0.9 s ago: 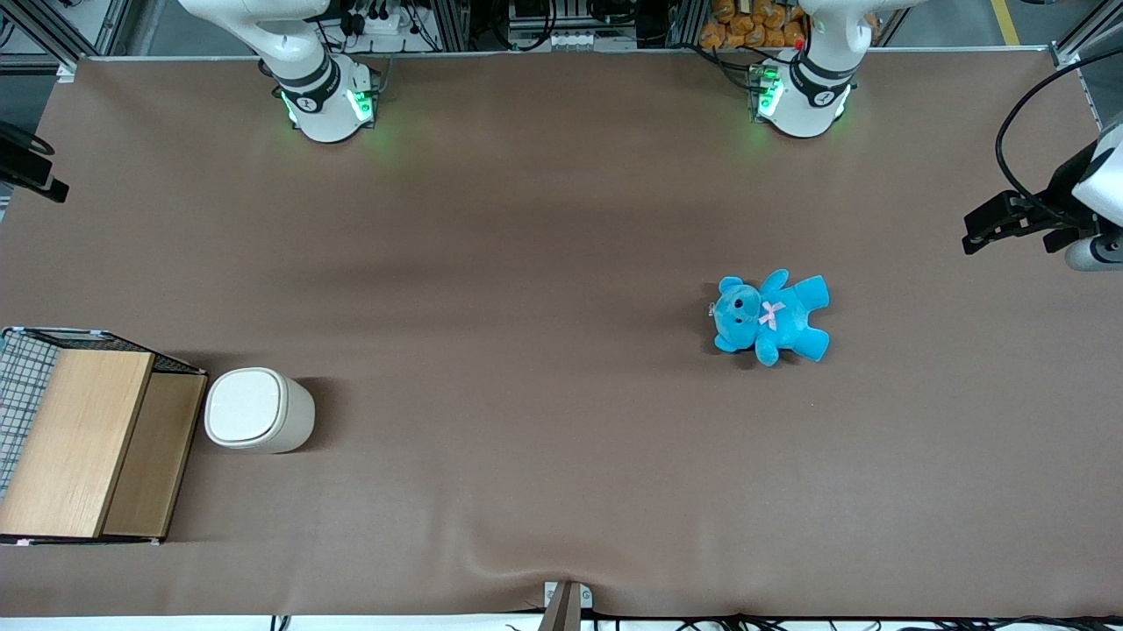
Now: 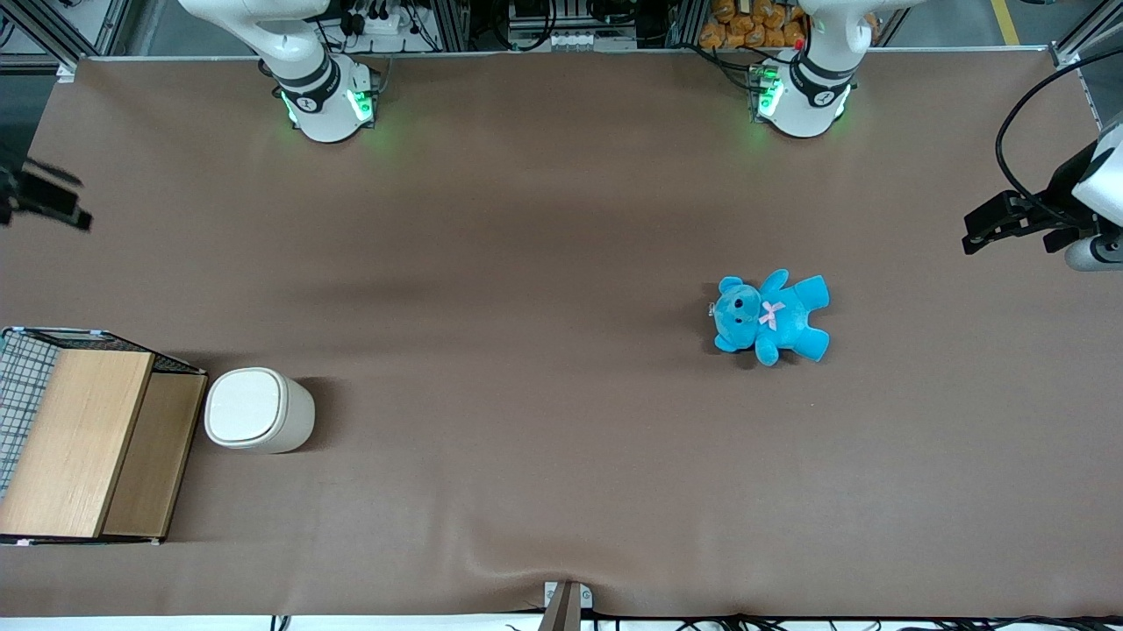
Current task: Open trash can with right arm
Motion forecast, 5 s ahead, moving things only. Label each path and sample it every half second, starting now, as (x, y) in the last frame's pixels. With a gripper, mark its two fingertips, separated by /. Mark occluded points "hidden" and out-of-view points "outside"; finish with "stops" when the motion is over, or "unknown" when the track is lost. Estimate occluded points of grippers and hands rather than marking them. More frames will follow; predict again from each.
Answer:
gripper: (18, 222)/(90, 227) (75, 297)/(140, 302) (130, 343)/(165, 345) (182, 377)/(183, 377) (217, 395)/(218, 395) (223, 397)/(223, 397) (221, 398)/(222, 398) (183, 389)/(183, 389) (138, 331)/(139, 331) (77, 233)/(78, 233) (51, 191)/(51, 191)

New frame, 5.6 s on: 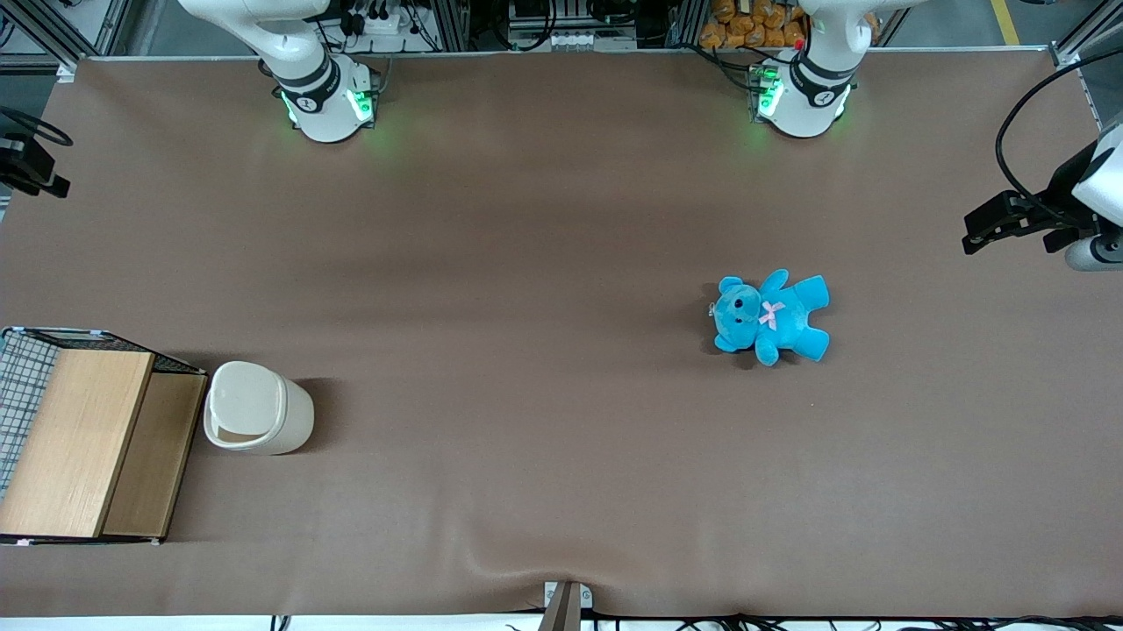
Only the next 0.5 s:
gripper: (45, 190)/(68, 191) (9, 183)/(82, 188)

